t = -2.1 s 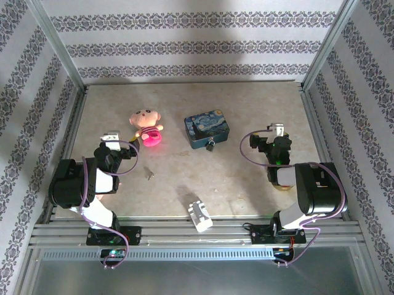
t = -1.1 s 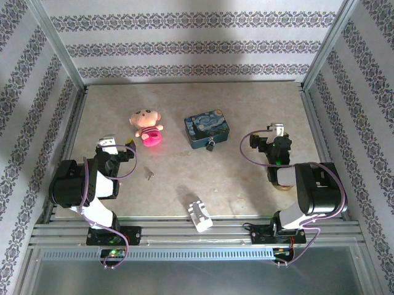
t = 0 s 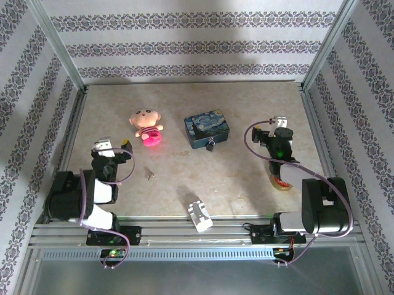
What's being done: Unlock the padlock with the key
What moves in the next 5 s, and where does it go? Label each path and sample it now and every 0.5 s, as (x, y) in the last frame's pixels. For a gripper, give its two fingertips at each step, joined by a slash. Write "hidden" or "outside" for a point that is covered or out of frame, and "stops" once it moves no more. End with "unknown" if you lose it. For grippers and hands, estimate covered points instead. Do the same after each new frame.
small silver keys on ring: (150, 175) (150, 175) (150, 175) hidden hidden hidden hidden hidden hidden hidden (174, 162)
robot's left gripper: (104, 143)/(125, 140) (93, 136)/(112, 127) (119, 158)/(138, 150) (137, 181)/(149, 177) (143, 182)/(151, 180) (145, 180)/(151, 179) (147, 179)/(151, 178) (148, 178)/(152, 177) (151, 176)/(151, 176) (159, 171)/(159, 171) (173, 165)/(173, 165)
robot's right gripper: (258, 127)/(279, 129) (236, 130)/(259, 127) (208, 138)/(229, 132) (197, 143)/(216, 139) (192, 147)/(213, 142) (192, 148)/(213, 143) (191, 145)/(212, 141) (191, 145)/(212, 141) (190, 146)/(211, 141) (191, 146)/(212, 141) (200, 150)/(219, 148)

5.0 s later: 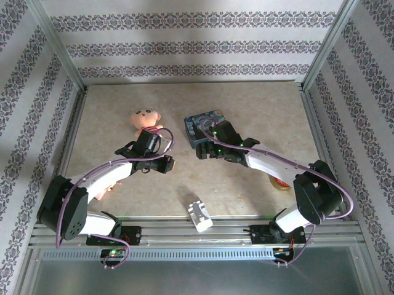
small silver keys on ring: (174, 162) (190, 151) (191, 152) (192, 153) (193, 154) (193, 154) (197, 150) (204, 140) (206, 131) stops
robot's left gripper: (173, 165)/(173, 165) (188, 155)/(188, 155) (189, 160)/(189, 160) (190, 162)/(190, 162) (190, 161)/(190, 161) (190, 161)/(190, 161) (189, 149)/(192, 156) (183, 132)/(193, 140) (194, 133)/(199, 135) (199, 131)/(201, 132) (200, 132)/(201, 132)
robot's right gripper: (200, 150)/(219, 148) (201, 148)/(209, 147) (195, 153)/(198, 152) (191, 156)/(193, 154) (189, 156)/(192, 155) (190, 157)/(190, 157) (202, 148)/(202, 148) (210, 135)/(210, 135) (210, 127)/(210, 127) stops

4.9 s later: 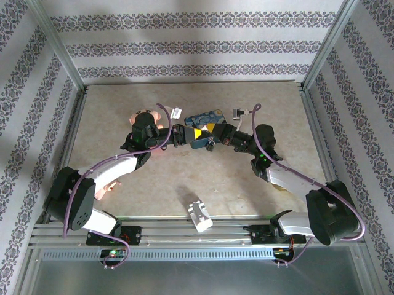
small silver keys on ring: (205, 128) (204, 129) (202, 133) (198, 144) (197, 151) (197, 156) (197, 155) (197, 154) (196, 153) (197, 150) (211, 142)
robot's left gripper: (200, 132)/(201, 132) (201, 132)/(201, 132) (198, 132)/(198, 132) (192, 143)/(192, 143) (193, 155)/(193, 155) (192, 156)/(192, 156) (192, 156)/(192, 156) (192, 155)/(192, 155) (191, 153)/(191, 153) (191, 152)/(191, 153) (185, 126)/(198, 140)
robot's right gripper: (208, 126)/(208, 126) (206, 126)/(206, 126) (205, 127)/(207, 128) (211, 136)/(215, 133) (202, 149)/(203, 145) (197, 153)/(199, 150) (196, 155)/(197, 153) (196, 155)/(197, 153) (196, 156)/(196, 154) (197, 154)/(197, 154) (212, 144)/(212, 144)

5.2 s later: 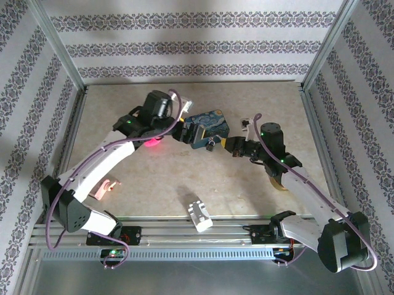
small silver keys on ring: (220, 138) (234, 144) (243, 149) (246, 149) (248, 148) stops
robot's left gripper: (184, 122)/(202, 132) (187, 140)/(209, 147) (193, 154)/(214, 161) (201, 154)/(219, 159) (195, 147)/(211, 149) (186, 145)/(202, 146) (197, 134)/(214, 135) (189, 138)/(205, 141) (189, 148)/(205, 149) (193, 146)/(208, 147) (196, 145)/(210, 146)
robot's right gripper: (222, 142)/(222, 142) (237, 149)/(237, 149) (244, 152)/(244, 152) (250, 151)/(250, 151) stops

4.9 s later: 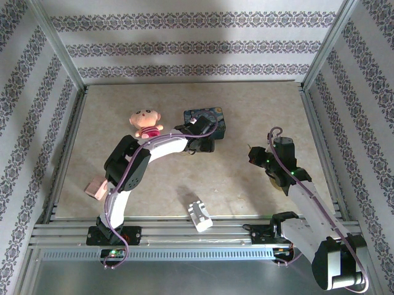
small silver keys on ring: (249, 146) (249, 146) (249, 146) (249, 146) (248, 146) (248, 146) (248, 146) (248, 146) (245, 149) (242, 152) (239, 158)
blue Starry Night tin box: (204, 125) (204, 125) (204, 124) (204, 123) (205, 121) (205, 120) (205, 119) (205, 119) (198, 126) (189, 134) (186, 140)
robot's left gripper: (195, 146)/(209, 147) (198, 143)/(211, 143) (199, 140)/(211, 140) (198, 140)/(209, 140) (201, 135)/(211, 135) (200, 137)/(210, 137) (200, 137)/(210, 137) (202, 136)/(207, 136) (198, 139)/(204, 139) (183, 152)/(189, 151) (184, 161)/(189, 160)
robot's right gripper: (250, 151)/(250, 151) (250, 151)/(250, 151) (250, 151)/(250, 151) (250, 151)/(250, 151) (249, 151)/(249, 151) (249, 151)/(249, 151) (249, 151)/(249, 151) (249, 151)/(249, 151) (249, 152)/(249, 152) (243, 156)/(243, 156) (241, 160)/(241, 160)

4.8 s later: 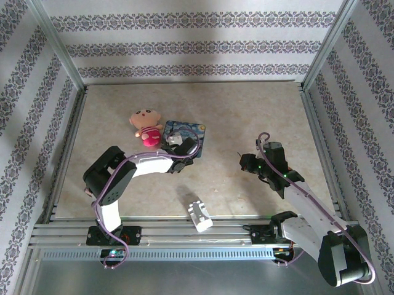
small silver keys on ring: (239, 154) (239, 164) (229, 169) (218, 166) (211, 165) (209, 164) (208, 163) (208, 163) (209, 163) (208, 162) (206, 161)
blue Starry Night tin box: (183, 140) (190, 140) stops
robot's left gripper: (178, 158)/(183, 157) (197, 161)/(202, 160) (200, 159)/(205, 157) (199, 160)/(204, 158) (200, 159)/(205, 157) stops
robot's right gripper: (241, 159)/(241, 159) (240, 165)/(240, 165) (229, 173)/(229, 173) (219, 171)/(219, 171) (213, 168)/(213, 168) (211, 168)/(211, 168) (211, 167)/(211, 167) (212, 169)/(212, 169) (211, 166)/(211, 166) (210, 166)/(210, 166) (209, 165)/(209, 165)

